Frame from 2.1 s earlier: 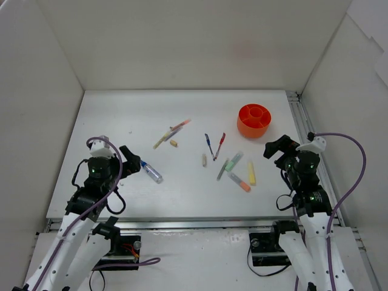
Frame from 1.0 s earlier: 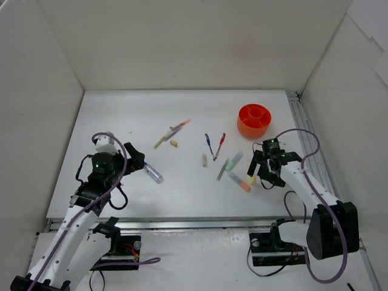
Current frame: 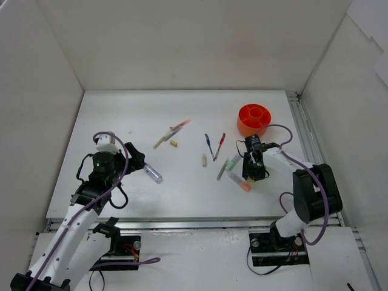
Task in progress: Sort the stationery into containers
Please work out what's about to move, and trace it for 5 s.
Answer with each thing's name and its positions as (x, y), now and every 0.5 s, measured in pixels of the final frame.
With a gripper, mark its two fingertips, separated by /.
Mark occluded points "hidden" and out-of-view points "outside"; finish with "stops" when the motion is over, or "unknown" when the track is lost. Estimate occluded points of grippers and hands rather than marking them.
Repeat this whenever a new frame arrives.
yellow highlighter: (251, 173) (250, 172) (215, 167) (196, 167) (191, 167) (191, 161) (191, 154) (197, 150) (200, 149) (200, 146) (199, 144)
robot's left gripper: (123, 160)/(143, 154) (123, 160)/(143, 154) (147, 159)/(164, 158) (173, 155)/(186, 159) (183, 158)/(190, 161) (190, 158)/(190, 158) (189, 149)/(190, 149) (198, 149)/(198, 148) (198, 145)/(198, 145) (200, 142)/(199, 142) (200, 140)/(200, 140)
robot's right gripper: (247, 179)/(253, 180) (247, 179)/(250, 179) (224, 169)/(227, 168) (198, 176)/(201, 173) (192, 173)/(194, 170) (193, 171)/(196, 168) (200, 174)/(216, 157) (208, 173)/(223, 154) (201, 174)/(215, 154) (196, 166)/(214, 153) (196, 151)/(204, 150)

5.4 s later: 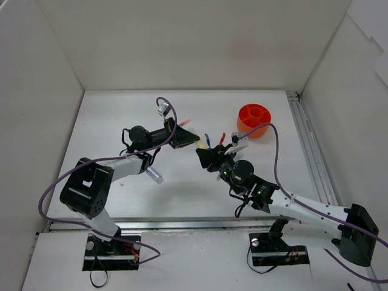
yellow highlighter: (199, 142) (210, 146) (237, 138) hidden (258, 121) (258, 121) (259, 120) (260, 120) (255, 126) stops
robot's left gripper: (200, 139)/(200, 138) (201, 143)/(200, 141) (191, 145)/(191, 141) (159, 123)/(178, 126) (139, 140)/(161, 140) (134, 140)/(156, 139) (135, 140)/(157, 140) (135, 140)/(157, 140) (135, 141)/(157, 141) stops
robot's right gripper: (197, 150)/(201, 150) (211, 152)/(214, 151) (234, 143)/(238, 142) (261, 128)/(265, 128) (254, 122)/(258, 122) (256, 122)/(260, 121) (256, 118)/(260, 117) (257, 120)/(261, 120) (248, 126)/(269, 126) (236, 184)/(257, 183) (227, 188)/(246, 186)

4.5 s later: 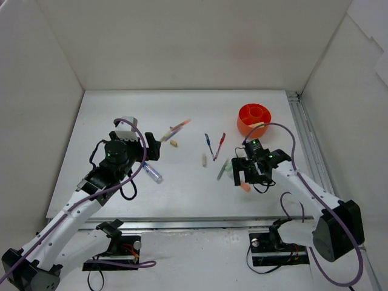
orange highlighter with clear cap: (239, 182) (239, 179) (235, 178) (218, 174) (203, 166) (198, 164) (194, 158) (188, 151) (183, 143) (179, 142) (177, 139)
robot's left gripper: (138, 141)/(160, 142) (138, 141)/(160, 142) (139, 142)/(161, 143) (158, 144)/(177, 151) (179, 148)/(193, 155) (189, 151)/(193, 153) (191, 146)/(192, 147) (181, 138)/(182, 138) (168, 134)/(169, 134) (165, 134)/(166, 134) (162, 132)/(163, 132)
robot's right gripper: (236, 184)/(257, 183) (227, 188)/(246, 186) (234, 187)/(237, 187) (220, 189)/(223, 188) (203, 172)/(206, 170) (198, 172)/(200, 170) (196, 168)/(199, 165) (190, 167)/(207, 155) (196, 153)/(212, 157) (181, 141)/(190, 147) (178, 140)/(182, 144)

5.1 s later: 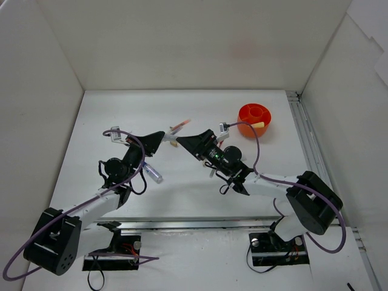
orange highlighter with clear cap: (176, 139) (178, 138) (177, 138) (175, 141) (175, 144) (174, 143) (191, 122) (229, 124) (258, 123) (258, 119) (256, 119)
robot's left gripper: (162, 132)/(163, 132) (164, 131)/(164, 131) (164, 132)/(164, 132) (164, 134)/(165, 134) (172, 137)/(172, 135) (163, 133)/(169, 132) (142, 140)/(158, 136) (118, 142)/(138, 135) (117, 146)/(137, 138) stops
robot's right gripper: (178, 140)/(182, 144) (180, 141)/(182, 143) (179, 142)/(181, 144) (179, 145)/(180, 146) (178, 150)/(179, 151) (176, 150)/(177, 150) (194, 132)/(195, 131) (239, 120)/(242, 121) (258, 126)/(261, 126) (257, 118)/(260, 118) (255, 119)/(257, 120)

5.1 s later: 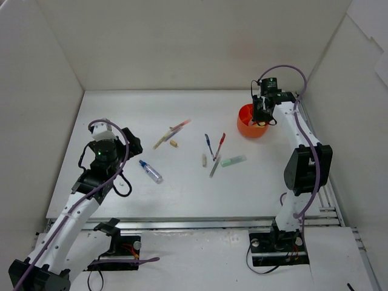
green highlighter: (233, 161) (233, 161) (233, 161) (230, 158) hidden hidden hidden (243, 113) (255, 106) (255, 107) (255, 111)
robot's left gripper: (118, 147)/(138, 139) (119, 145)/(139, 138) (122, 145)/(142, 139) stops
robot's right gripper: (254, 120)/(257, 120) (244, 127)/(263, 124) (230, 162)/(242, 148) (232, 168)/(242, 153) (229, 164)/(237, 152) (232, 162)/(234, 159) (229, 159)/(231, 157) (242, 117)/(246, 116) (253, 109)/(257, 109) (251, 110)/(254, 111) (252, 112)/(256, 113)

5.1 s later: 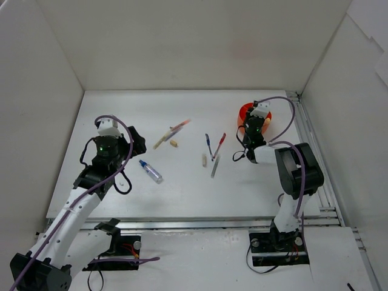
green highlighter: (255, 112) hidden hidden (259, 119) (259, 119) (259, 119) (259, 119) (259, 119) (259, 119) (259, 119) hidden
slim grey-green marker: (215, 167) (215, 167) (215, 167) (215, 167) (215, 167) (216, 167) (217, 167) hidden (225, 147) (242, 118) hidden
robot's left gripper: (123, 144)/(143, 139) (122, 145)/(142, 139) (122, 145)/(142, 139) (122, 148)/(143, 143) (119, 153)/(140, 147) (121, 155)/(141, 150) (128, 153)/(148, 148) (140, 149)/(158, 148) (188, 158)/(202, 170) (187, 153)/(201, 165) (181, 152)/(197, 164)
robot's right gripper: (252, 112)/(255, 113) (250, 114)/(261, 117) (239, 108)/(261, 111) (222, 140)/(243, 140) (212, 161)/(232, 162) (212, 161)/(226, 162) (221, 165)/(223, 166) (222, 165)/(223, 165) (220, 145)/(221, 145) (244, 107)/(246, 107) (247, 97)/(248, 97)

